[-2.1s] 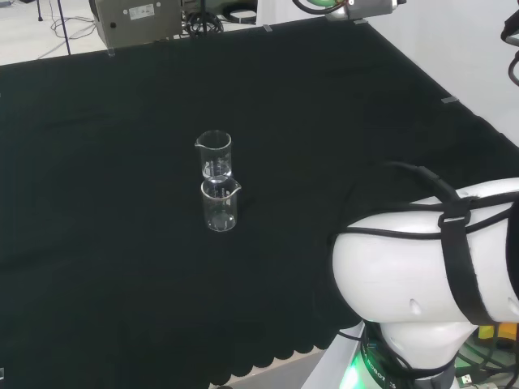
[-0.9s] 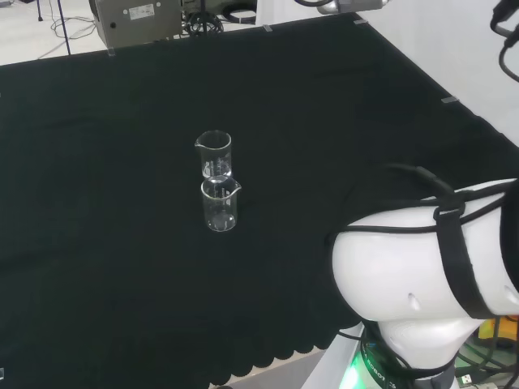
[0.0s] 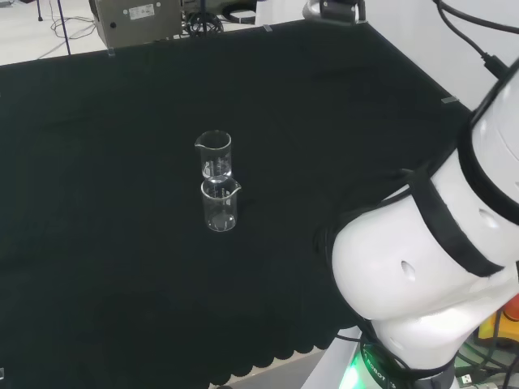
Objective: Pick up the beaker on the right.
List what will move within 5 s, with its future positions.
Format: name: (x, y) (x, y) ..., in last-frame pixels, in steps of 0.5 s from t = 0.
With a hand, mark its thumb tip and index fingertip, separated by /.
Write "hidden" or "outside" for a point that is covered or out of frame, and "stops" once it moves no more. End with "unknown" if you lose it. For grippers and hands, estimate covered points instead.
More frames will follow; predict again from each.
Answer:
white and black robot hand: outside outside (233, 29)/(225, 11) (238, 55)/(242, 33) (235, 79)/(239, 54) (232, 98)/(235, 68) (231, 110)/(230, 74) (232, 121)/(230, 84) (232, 131)/(229, 94) (232, 141)/(228, 103) (230, 148)/(225, 109)

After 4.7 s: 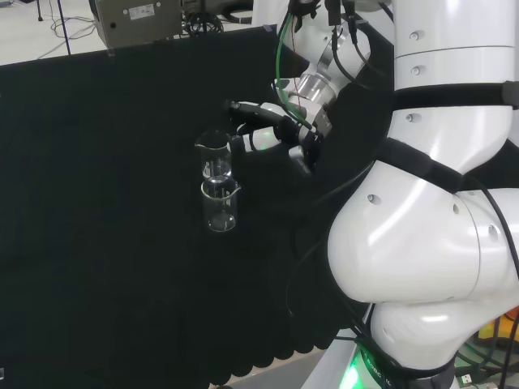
white and black robot hand: (232, 145)/(228, 106) (229, 151)/(224, 111) (225, 156)/(220, 117) (221, 160)/(216, 121) (217, 161)/(211, 123) (213, 162)/(207, 124) (210, 164)/(204, 128) (208, 165)/(202, 131) (206, 166)/(199, 133) (204, 166)/(196, 135) (203, 167)/(195, 136)

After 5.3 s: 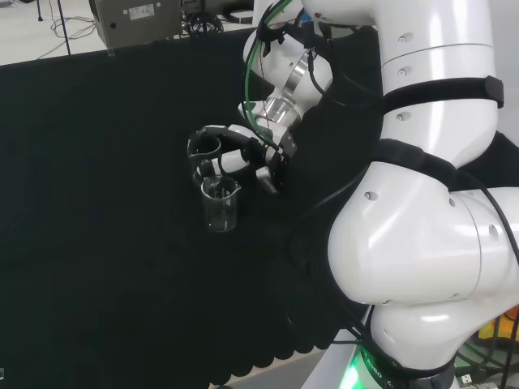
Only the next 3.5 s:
clear glass beaker with liquid: (206, 162) (204, 165) (197, 156) (204, 125) (226, 123) (251, 118) (266, 110) (280, 110)
white and black robot hand: (201, 169)/(192, 139) (198, 170)/(189, 143) (191, 160)/(186, 132) (199, 134)/(194, 99) (217, 131)/(208, 107) (239, 125)/(232, 104) (254, 118)/(247, 94) (267, 119)/(260, 95)

